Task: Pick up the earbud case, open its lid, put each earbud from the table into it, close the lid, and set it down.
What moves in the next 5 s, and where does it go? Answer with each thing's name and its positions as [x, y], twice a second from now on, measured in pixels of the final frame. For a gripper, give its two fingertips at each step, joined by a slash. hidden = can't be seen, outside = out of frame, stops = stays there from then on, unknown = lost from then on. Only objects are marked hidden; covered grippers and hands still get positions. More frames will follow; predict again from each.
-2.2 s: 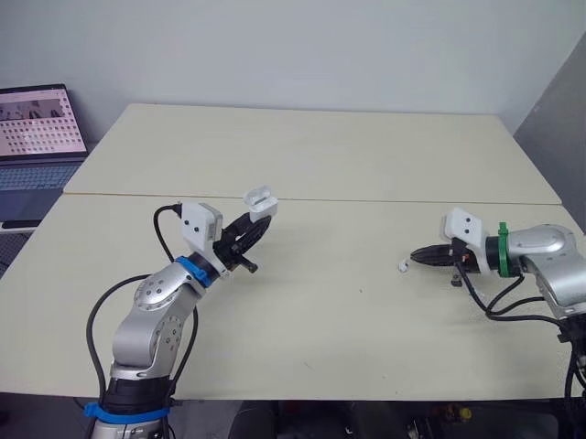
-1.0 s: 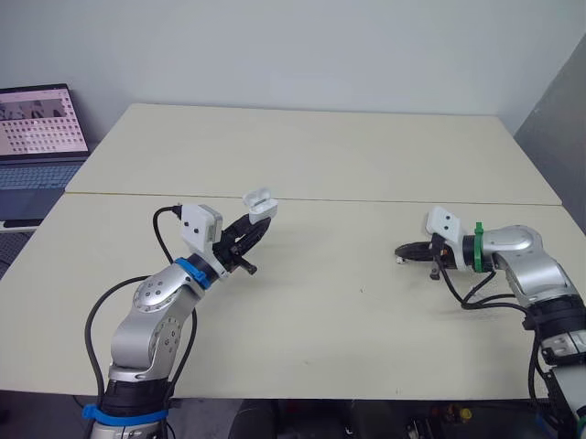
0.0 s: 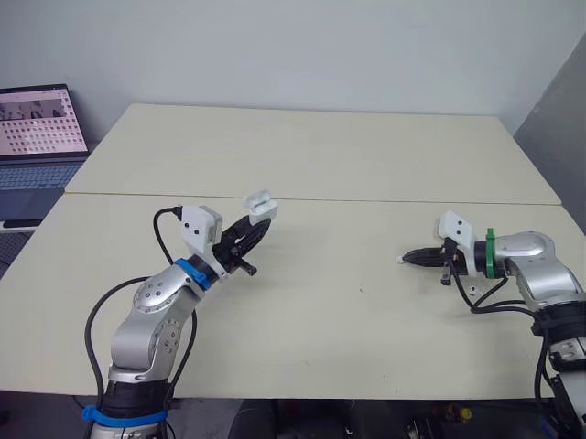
white earbud case: [260, 207] [260, 206] [260, 207] [261, 209] [260, 210] [261, 210] [263, 212] [265, 213] [265, 214] [266, 214] [278, 206]
white earbud: [403, 260] [402, 254] [402, 252] [402, 252] [403, 252] [403, 251] [444, 259] [476, 265] [474, 267] [472, 268] [352, 209]
white earbud: [476, 292] [476, 292] [476, 292] [476, 292] [476, 292] [476, 292] [476, 292] [476, 292] [476, 292] [476, 292] [465, 286]
left gripper: [255, 215]/[271, 219] [255, 214]/[271, 219] [255, 215]/[271, 219] [255, 216]/[271, 220] [255, 219]/[270, 223] [255, 219]/[271, 223] [257, 220]/[273, 224] [259, 221]/[275, 225] [260, 221]/[275, 225] [260, 221]/[276, 226] [271, 213]/[288, 218]
right gripper: [402, 259]/[403, 256] [405, 250]/[406, 248] [401, 255]/[401, 246] [395, 262]/[395, 246] [396, 261]/[396, 244] [397, 257]/[396, 241] [440, 266]/[438, 248] [473, 274]/[471, 254] [471, 274]/[470, 259] [470, 274]/[468, 264] [348, 213]/[352, 204]

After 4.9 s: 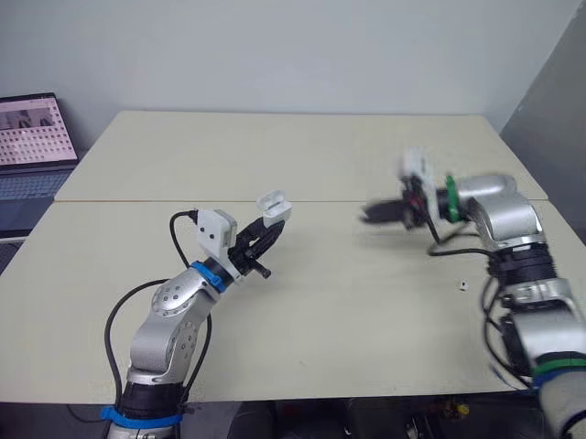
white earbud case: [275, 209] [286, 198] [294, 190] [296, 186] [296, 182] [295, 176] [286, 181] [282, 208] [282, 214] [288, 215] [295, 214]
white earbud: [363, 215] [322, 192] [294, 178] [293, 179] [293, 180] [294, 179] [285, 182] [280, 209] [279, 216] [284, 217] [291, 216]
white earbud: [465, 286] hidden hidden [478, 294] [478, 294] [478, 294] hidden [481, 295] [476, 293] [436, 258] [382, 213]
left gripper: [268, 216]/[285, 220] [280, 205]/[297, 211] [289, 197]/[305, 203] [291, 193]/[306, 201] [291, 190]/[306, 197] [288, 186]/[304, 193] [281, 188]/[296, 193] [275, 214]/[291, 220] [275, 221]/[290, 227] [280, 222]/[296, 229] [288, 221]/[303, 229]
right gripper: [360, 219]/[363, 209] [317, 196]/[322, 188] [288, 181]/[296, 174] [287, 182]/[296, 176] [287, 184]/[301, 178] [287, 188]/[311, 180] [306, 183]/[332, 175] [437, 267]/[443, 234] [466, 292]/[468, 257] [431, 263]/[433, 236] [376, 217]/[380, 200]

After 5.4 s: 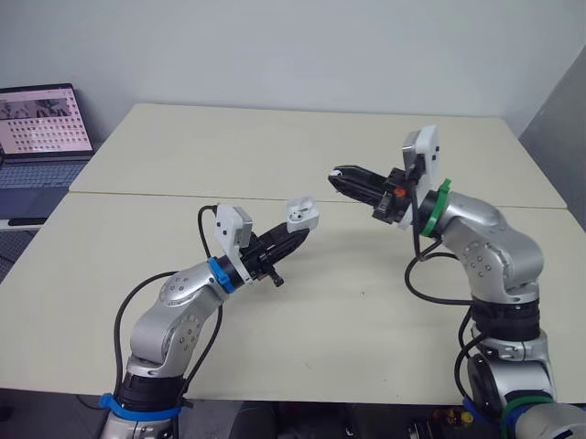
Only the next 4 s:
white earbud case: [302, 214] [303, 205] [304, 203] [305, 203] [304, 207] [320, 230] [332, 245] [329, 261] [320, 273]
white earbud: [336, 174] [319, 181] [313, 185] [310, 196] [309, 205] hidden hidden hidden hidden
left gripper: [294, 220]/[309, 229] [295, 213]/[311, 221] [296, 210]/[313, 217] [297, 209]/[313, 218] [296, 214]/[312, 222] [311, 232]/[325, 243] [323, 245]/[336, 257] [331, 264]/[340, 270] [272, 276]/[291, 286]
right gripper: [328, 177]/[334, 168] [311, 183]/[318, 174] [305, 188]/[313, 178] [305, 198]/[317, 184] [347, 209]/[360, 190] [332, 217]/[339, 207] [334, 221]/[339, 214] [346, 253]/[358, 228] [360, 273]/[375, 237]

